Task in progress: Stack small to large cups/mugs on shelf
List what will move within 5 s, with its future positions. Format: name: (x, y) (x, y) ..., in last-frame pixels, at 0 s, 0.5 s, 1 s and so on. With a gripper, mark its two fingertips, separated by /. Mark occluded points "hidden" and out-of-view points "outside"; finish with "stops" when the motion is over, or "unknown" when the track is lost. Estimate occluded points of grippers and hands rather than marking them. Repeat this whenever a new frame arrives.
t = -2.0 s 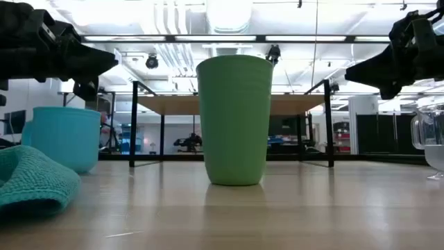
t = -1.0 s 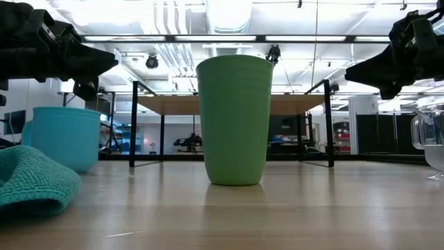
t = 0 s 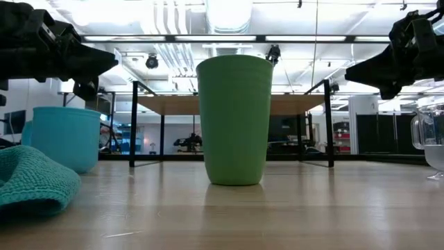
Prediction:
robot's left gripper: (116, 66)/(113, 62) (116, 66)/(113, 62) (116, 58)/(113, 54) (118, 2)/outside outside outside (199, 20)/(195, 15) (212, 0)/outside outside (222, 18)/(217, 8) (221, 36)/(216, 28)
robot's right gripper: (347, 72)/(346, 75) (346, 64)/(345, 70) (355, 11)/(352, 19) outside/(351, 3) outside outside outside/(336, 3) (330, 14)/(328, 17) stops

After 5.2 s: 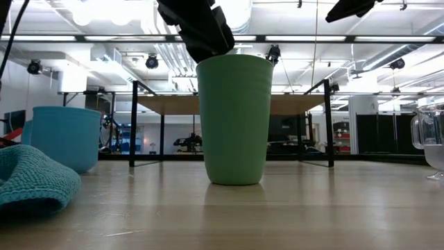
tall green cup: (234, 119) (233, 119) (229, 116) (219, 100) (207, 88) (196, 78) (184, 68) (184, 65) (185, 71) stops
robot's left gripper: (220, 38)/(215, 29) (214, 56)/(209, 48) (220, 68)/(215, 60) (221, 61)/(220, 60) (206, 13)/(206, 13) (191, 33)/(191, 33) (189, 42)/(189, 42) (192, 46)/(192, 46) (193, 54)/(193, 54) (194, 56)/(194, 55) (192, 57)/(193, 56)

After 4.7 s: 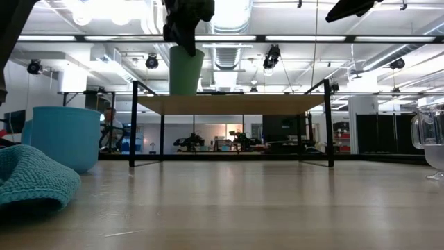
light blue mug: (64, 140) (64, 140) (64, 140) (64, 140) (64, 140) (64, 140) (64, 140) (64, 140) (64, 140) (77, 135) (133, 125)
robot's left gripper: (193, 57)/(194, 56) (191, 55)/(192, 53) (184, 18)/(185, 15) outside (77, 38)/(77, 34) (72, 81)/(72, 77) (65, 104)/(64, 101) (67, 105)/(66, 103) (75, 111)/(74, 108) (73, 125)/(72, 124) (151, 81)/(151, 81)

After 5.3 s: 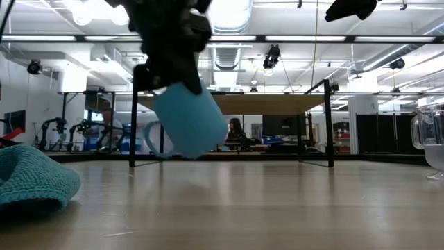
light blue mug: (189, 121) (204, 112) (218, 89) (232, 53) (229, 46) (223, 56) (221, 68) (220, 71) stops
robot's left gripper: (198, 87)/(198, 87) (203, 81)/(203, 81) (221, 74)/(221, 74) (241, 20)/(241, 20) (221, 32)/(221, 32) (210, 48)/(210, 48) (208, 59)/(208, 59) (210, 68)/(210, 68) stops
robot's right gripper: (327, 15)/(326, 19) (327, 15)/(325, 18) (327, 15)/(325, 18) (327, 14)/(325, 18) (327, 14)/(325, 18) (326, 14)/(325, 17) (325, 13)/(324, 17) (325, 13)/(324, 17) (322, 10)/(321, 14) outside outside

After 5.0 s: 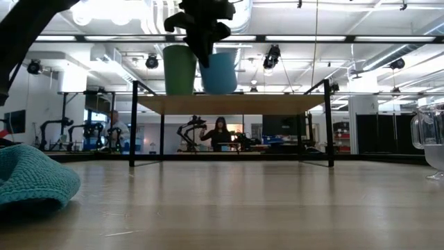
robot's left gripper: (209, 66)/(209, 66) (208, 68)/(208, 68) (209, 69)/(206, 70) (218, 63)/(214, 64) (220, 51)/(216, 53) (212, 4)/(209, 5) outside outside outside outside outside
robot's right gripper: outside outside outside outside outside outside (375, 1)/(369, 9) (420, 49)/(413, 57) outside outside outside

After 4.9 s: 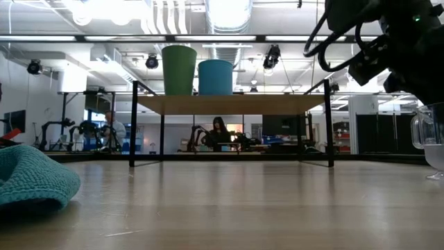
clear footed mug: (438, 140) (425, 116) (360, 38) (300, 29) (280, 48) (268, 62) (268, 65) (270, 66) (271, 68) (271, 75) (270, 76)
robot's right gripper: outside (435, 105)/(435, 105) (343, 20)/(343, 20) (303, 28)/(303, 28) (278, 53)/(278, 53) (275, 54)/(275, 54) (274, 59)/(274, 59) (275, 60)/(275, 60) (277, 64)/(277, 64) (277, 68)/(277, 68) (276, 69)/(276, 69)

